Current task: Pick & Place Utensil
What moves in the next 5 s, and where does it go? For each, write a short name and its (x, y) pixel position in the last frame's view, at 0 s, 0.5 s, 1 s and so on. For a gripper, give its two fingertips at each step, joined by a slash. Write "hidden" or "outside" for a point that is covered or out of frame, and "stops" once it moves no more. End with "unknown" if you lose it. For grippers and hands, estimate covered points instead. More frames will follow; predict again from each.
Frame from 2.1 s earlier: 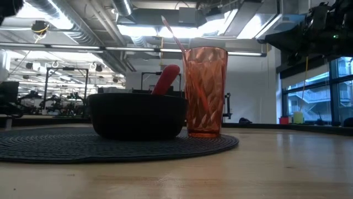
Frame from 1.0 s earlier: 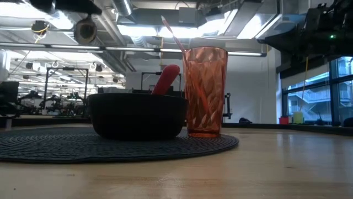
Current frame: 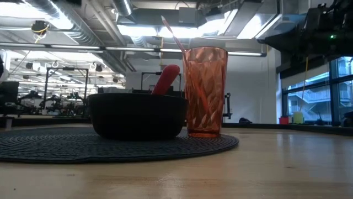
orange-handled spoon: hidden (112, 10) (110, 20) (108, 30) (106, 40) (95, 27) (90, 33) (106, 45) (122, 52) (125, 54) (147, 94)
robot's left gripper: outside outside (100, 7)/(100, 7) (122, 53)/(122, 53) (103, 19)/(103, 19) (71, 3)/(71, 3) (73, 16)/(73, 16) (117, 46)/(117, 46) (132, 69)/(132, 69) (134, 74)/(133, 74) (138, 73)/(130, 74)
robot's right gripper: (265, 41)/(265, 42) (264, 49)/(264, 50) (264, 49)/(264, 49) (264, 49)/(264, 50) (263, 53)/(263, 54) stops

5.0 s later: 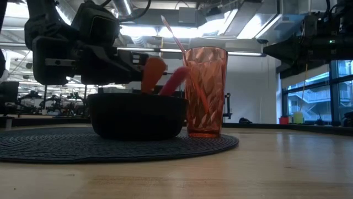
robot's left gripper: (138, 73)/(130, 74) (126, 11)/(114, 9) (107, 2)/(107, 2) (92, 26)/(92, 26) (92, 31)/(92, 31) (93, 39)/(93, 39) stops
robot's right gripper: (263, 52)/(263, 53) (263, 52)/(263, 53) (263, 54)/(263, 54) (269, 27)/(269, 28) (277, 39)/(277, 39) (274, 45)/(273, 46) stops

